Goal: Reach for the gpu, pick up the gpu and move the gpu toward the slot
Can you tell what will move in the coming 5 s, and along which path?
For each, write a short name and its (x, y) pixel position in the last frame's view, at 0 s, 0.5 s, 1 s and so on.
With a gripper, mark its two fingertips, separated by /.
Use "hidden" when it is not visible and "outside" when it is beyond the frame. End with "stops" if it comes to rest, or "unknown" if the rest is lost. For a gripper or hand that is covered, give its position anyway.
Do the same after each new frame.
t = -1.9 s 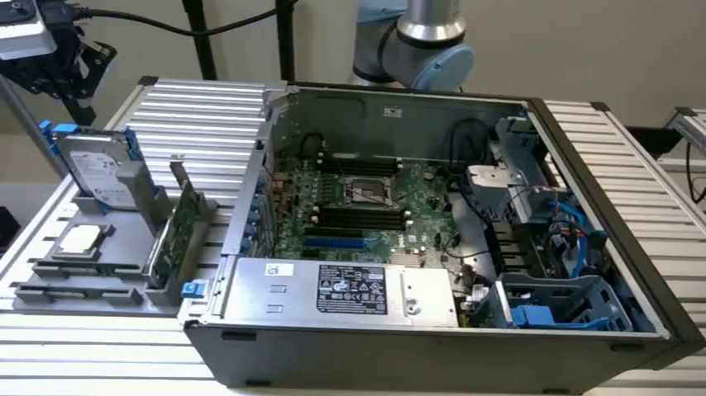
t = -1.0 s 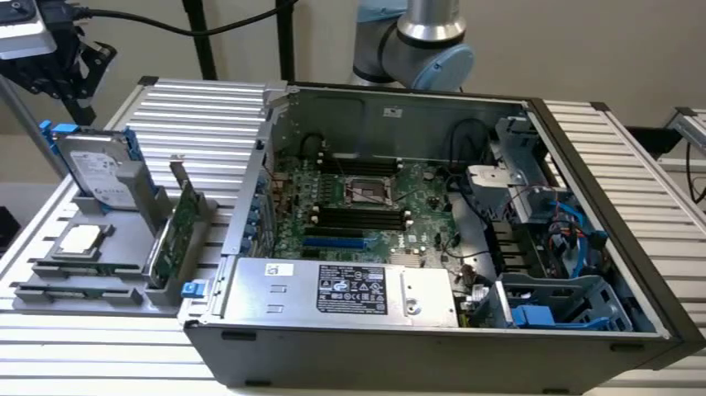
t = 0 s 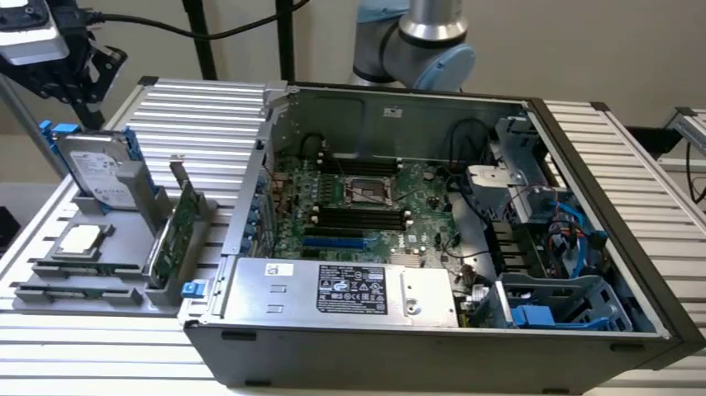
black two-finger gripper: (92, 129)/(99, 126) (103, 137)/(110, 135) (112, 145)/(119, 142) (121, 153)/(129, 151) (128, 157)/(135, 155) (134, 162)/(142, 160) (141, 167)/(148, 164) (145, 169)/(152, 167) (145, 169)/(152, 167) (143, 169)/(151, 167) (136, 168)/(144, 166)

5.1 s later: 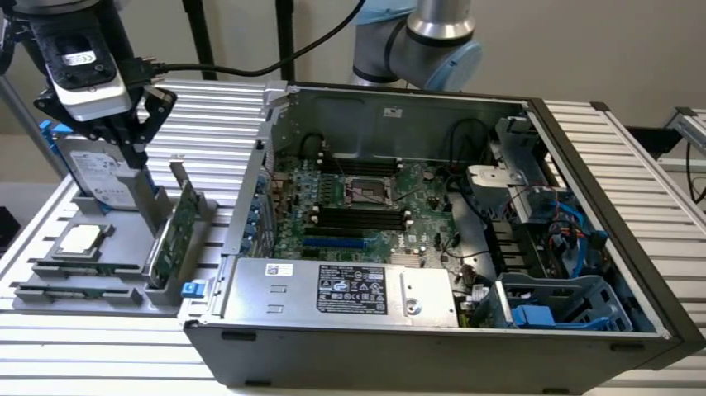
black two-finger gripper: (135, 168)/(142, 166) (129, 169)/(149, 168) (127, 172)/(153, 172) (129, 178)/(155, 178) (131, 184)/(157, 184) (134, 190)/(159, 190) (136, 196)/(161, 196) (138, 202)/(163, 201) (141, 210)/(166, 209) (143, 216)/(169, 215) (145, 220)/(171, 219)

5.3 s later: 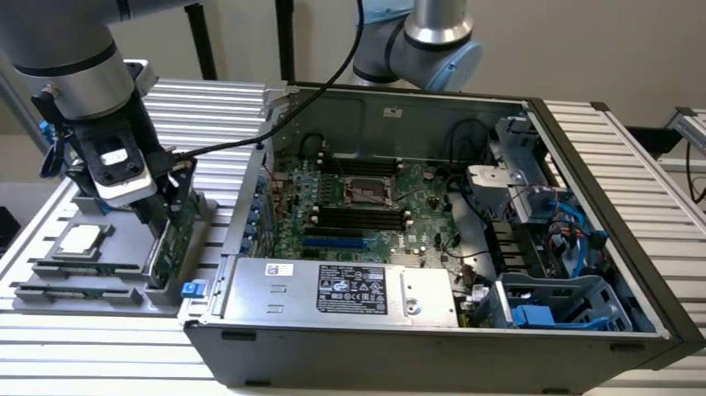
black two-finger gripper: (147, 222)/(172, 222) (148, 225)/(173, 225) (148, 228)/(175, 228) (149, 230)/(175, 230) (149, 230)/(176, 230) (150, 232)/(176, 231) (151, 233)/(177, 232) (154, 234)/(176, 233) stops

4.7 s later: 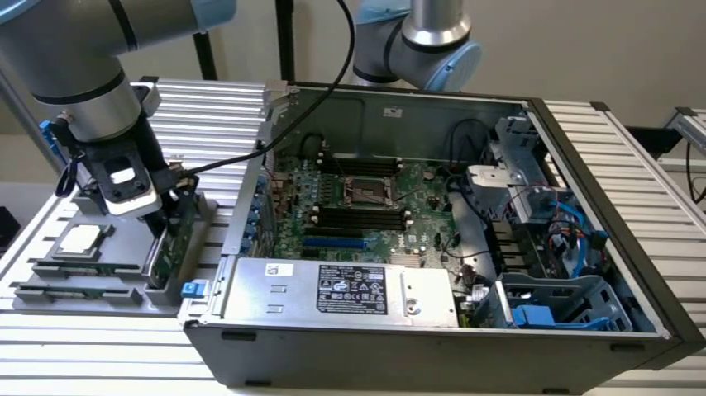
green graphics card: (173, 234) (173, 234) (173, 234) (173, 234) (171, 232) (168, 227) (164, 219) (161, 209) (159, 199) (160, 188) (166, 177)
black two-finger gripper: (159, 235)/(173, 234) (159, 235)/(173, 234) (159, 235)/(173, 234) (158, 234)/(173, 233) (156, 232)/(171, 230) (153, 227)/(169, 226) (150, 220)/(165, 219) (148, 208)/(164, 207) (147, 195)/(164, 195) (148, 182)/(165, 182) (152, 168)/(170, 168)

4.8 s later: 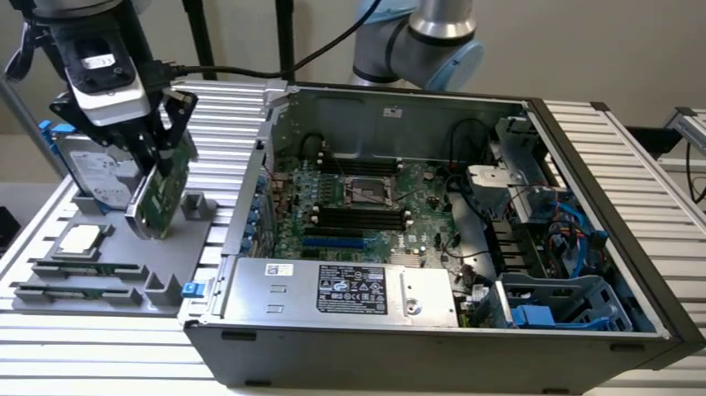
green graphics card: (162, 181) (171, 170) (183, 158) (199, 145) (216, 134) (236, 125) (257, 122) (278, 124) (299, 129) (324, 135) (342, 139)
black two-finger gripper: (149, 174)/(167, 174) (157, 158)/(176, 159) (169, 142)/(189, 144) (185, 125)/(206, 128) (204, 112)/(226, 116) (224, 104)/(246, 107) (247, 102)/(269, 106) (270, 104)/(291, 107) (294, 108)/(313, 111) (316, 113)/(336, 117) (334, 118)/(354, 121)

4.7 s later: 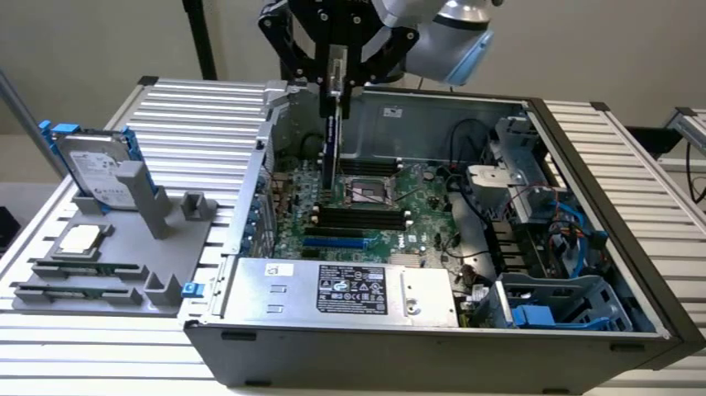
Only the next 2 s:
green graphics card: (333, 137) (348, 140) (364, 144) (379, 147) (394, 150)
black two-finger gripper: (325, 116)/(345, 119) (340, 119)/(360, 122) (355, 123)/(374, 126) (370, 127)/(389, 129) (385, 130)/(403, 133)

